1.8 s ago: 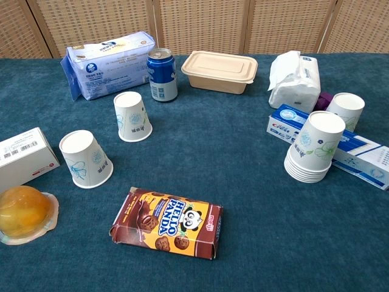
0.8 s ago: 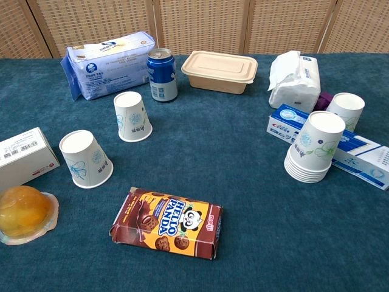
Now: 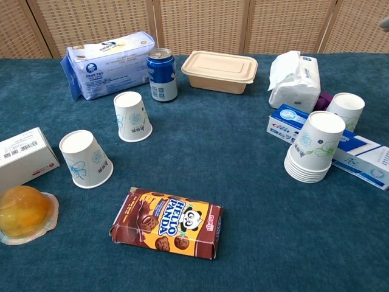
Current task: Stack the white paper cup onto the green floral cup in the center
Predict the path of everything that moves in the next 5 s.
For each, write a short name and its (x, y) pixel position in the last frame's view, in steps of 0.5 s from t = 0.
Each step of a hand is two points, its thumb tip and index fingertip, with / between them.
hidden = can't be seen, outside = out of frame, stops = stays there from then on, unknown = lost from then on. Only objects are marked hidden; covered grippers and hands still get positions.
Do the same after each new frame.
white paper cup with green flower: (342, 117) (342, 117) (342, 117) (342, 117) (342, 117) (344, 118) (346, 118) (349, 108) (351, 83) (346, 73) (336, 73)
right robot hand: (388, 70)/(380, 25) (388, 90)/(357, 45) (370, 109)/(336, 65) (356, 118)/(321, 77) (349, 119)/(318, 86) (350, 118)/(324, 95) (354, 115)/(333, 100) (360, 104)/(337, 89) (364, 77)/(342, 61) (361, 66)/(337, 50) (351, 64)/(325, 49)

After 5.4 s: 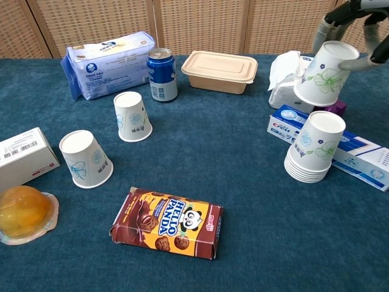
white paper cup with green flower: (325, 75) (307, 78) (283, 91) (258, 110) (238, 128) (232, 143) (232, 150) (236, 156) stops
right robot hand: (340, 66)/(314, 52) (321, 68)/(294, 55) (296, 81)/(269, 67) (269, 101)/(243, 88) (246, 120)/(221, 107) (238, 136)/(214, 123) (238, 143)/(214, 128) (251, 139)/(218, 118) (263, 100)/(228, 73) (325, 48)/(299, 21) outside

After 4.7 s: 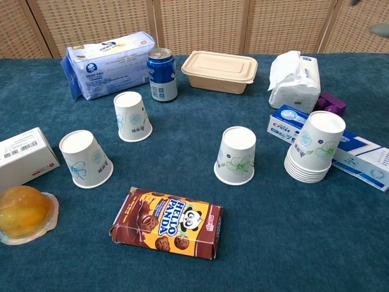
white paper cup with blue flower: (86, 159) (86, 159) (86, 159) (86, 159) (85, 163) (78, 149) (66, 98) (75, 77) (91, 73) (106, 78) (117, 87)
left robot hand: outside (4, 133)/(49, 72) (35, 149)/(77, 94) (63, 166)/(102, 117) (79, 172)/(110, 142) (76, 157)/(103, 131) (64, 103)/(91, 76) (75, 80)/(99, 58) (93, 76)/(113, 55) (108, 81)/(127, 62) (117, 89)/(137, 67)

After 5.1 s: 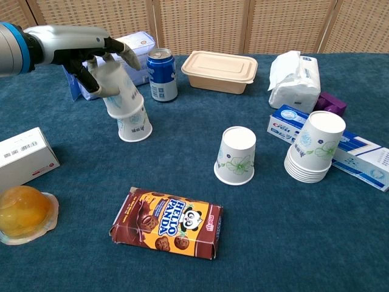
white paper cup with blue flower: (119, 89) (132, 113) (132, 113) (131, 117) (139, 99) (176, 86) (212, 98) (225, 112) (229, 123) (235, 146) (236, 151)
white paper cup with blue flower: (132, 117) (132, 117) (132, 117) (132, 120) (140, 103) (177, 90) (213, 102) (225, 117) (230, 127) (234, 150) (235, 155)
left robot hand: (118, 91)/(139, 68) (99, 106)/(127, 68) (111, 120)/(138, 85) (125, 121)/(143, 102) (131, 103)/(151, 82) (166, 89)/(190, 68) (200, 101)/(228, 78) (213, 115)/(242, 93) (218, 125)/(247, 105) (193, 139)/(231, 105) (131, 105)/(166, 59)

